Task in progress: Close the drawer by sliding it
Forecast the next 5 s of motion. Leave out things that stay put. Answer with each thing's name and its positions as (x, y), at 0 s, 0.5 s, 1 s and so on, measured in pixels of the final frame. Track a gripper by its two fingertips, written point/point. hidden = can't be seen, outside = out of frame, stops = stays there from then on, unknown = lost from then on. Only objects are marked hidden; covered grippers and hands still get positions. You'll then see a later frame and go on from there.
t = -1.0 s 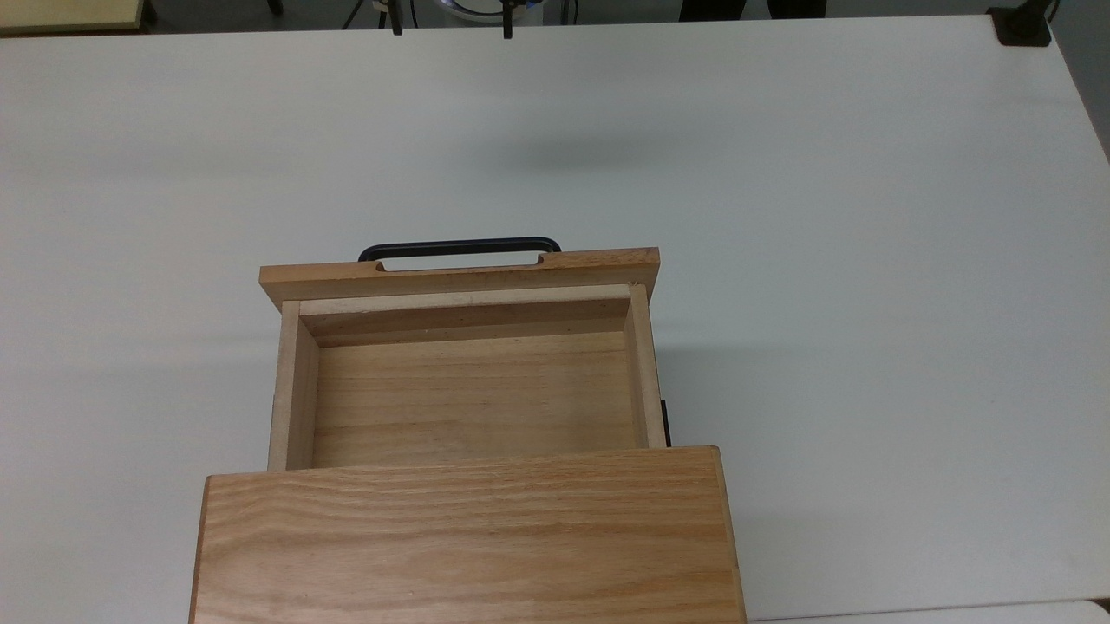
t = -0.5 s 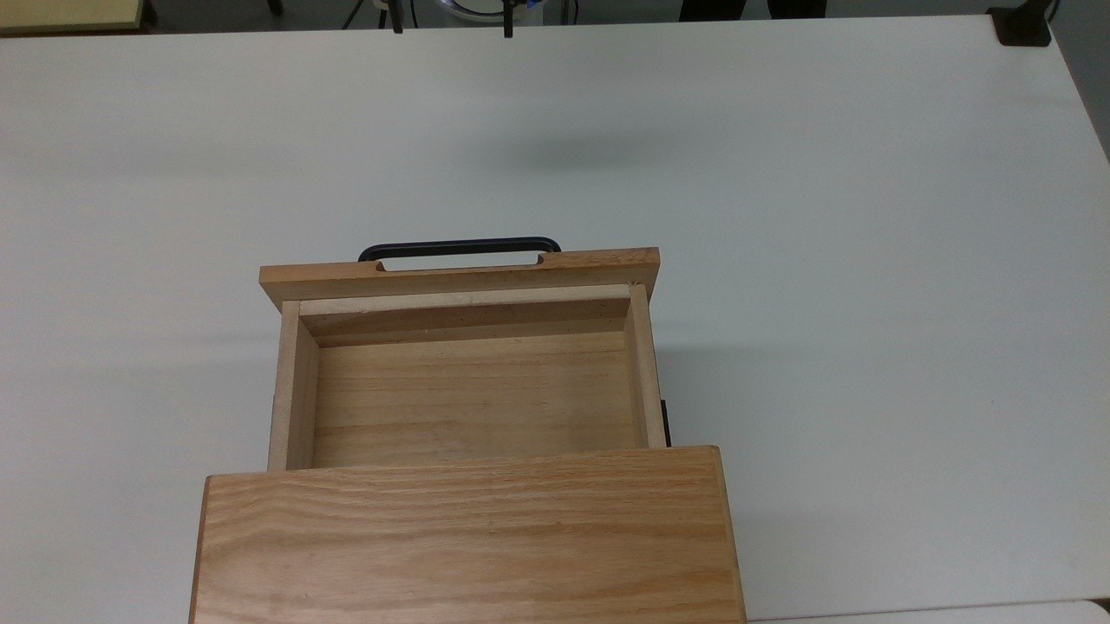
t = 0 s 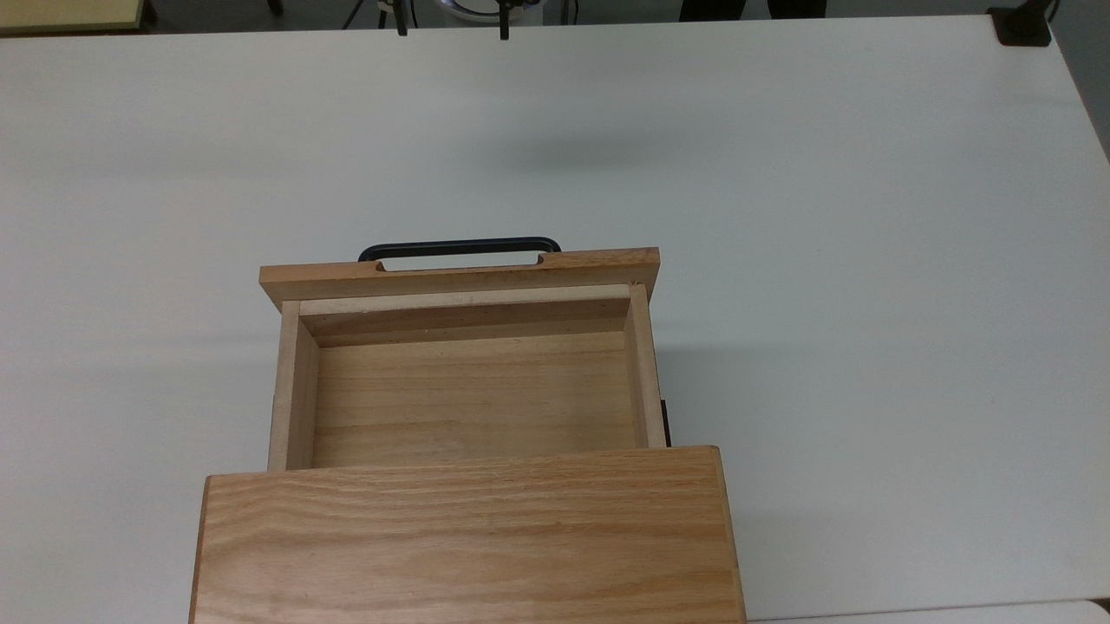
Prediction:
wooden drawer with black handle: (467, 388) (467, 388) (467, 388) (467, 388) (467, 388) (467, 404) (468, 479) (470, 568) (470, 590) stops
gripper: (410, 33)/(503, 36) (450, 46)/(472, 47) (459, 66)/(463, 66) (465, 139)/(469, 139) (473, 218)/(477, 218) (476, 273)/(480, 273) (474, 352)/(478, 352) (473, 438)/(477, 438) (468, 453)/(472, 453) (465, 464)/(470, 464) (478, 385)/(482, 385)

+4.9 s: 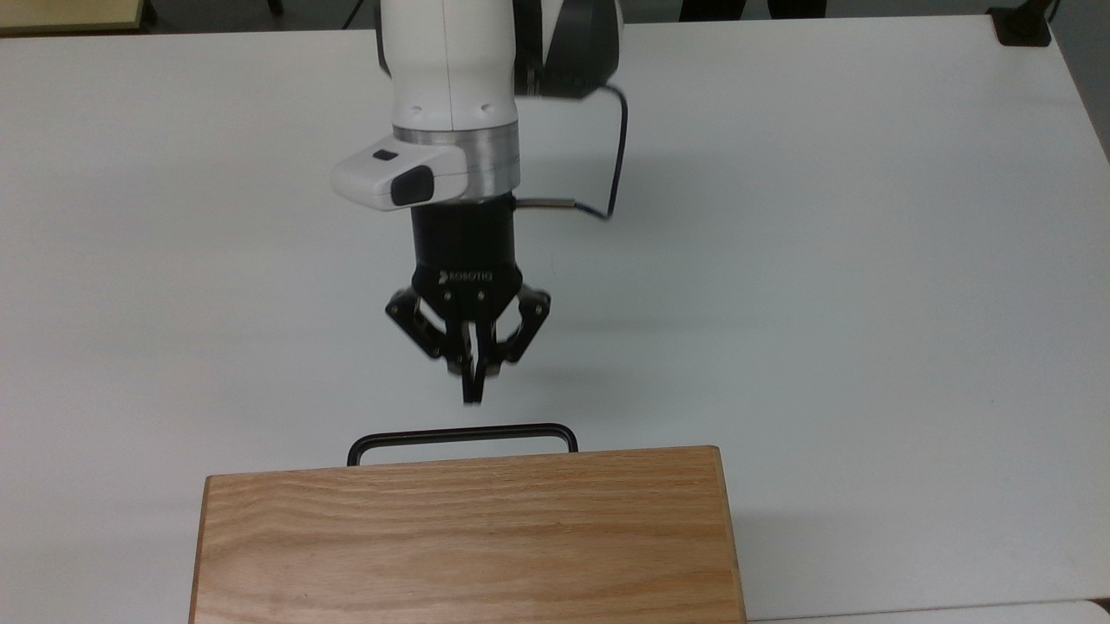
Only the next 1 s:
gripper: (477, 405)/(481, 405) (469, 241)/(473, 241) (458, 59)/(464, 59)

